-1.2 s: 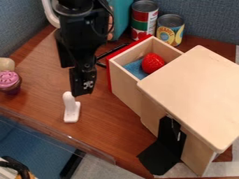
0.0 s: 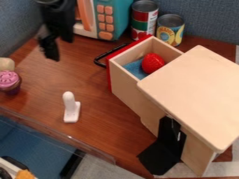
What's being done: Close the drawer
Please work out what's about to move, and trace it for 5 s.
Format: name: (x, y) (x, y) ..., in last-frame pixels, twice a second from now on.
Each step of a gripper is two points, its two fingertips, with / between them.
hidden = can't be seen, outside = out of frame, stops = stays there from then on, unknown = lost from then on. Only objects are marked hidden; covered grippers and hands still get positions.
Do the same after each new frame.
wooden drawer with red front: (142, 72) (142, 72) (142, 72) (142, 72) (144, 74) (148, 77) (161, 87) (172, 96) (176, 99) stops
black robot gripper: (55, 60)/(68, 41) (67, 58)/(82, 41) (80, 56)/(97, 40) (91, 56)/(109, 41) (95, 63)/(112, 49) (101, 71)/(118, 58) (115, 80)/(133, 67) (127, 87)/(147, 74) (132, 90)/(151, 78) (116, 81)/(133, 67) (95, 78)/(108, 60)

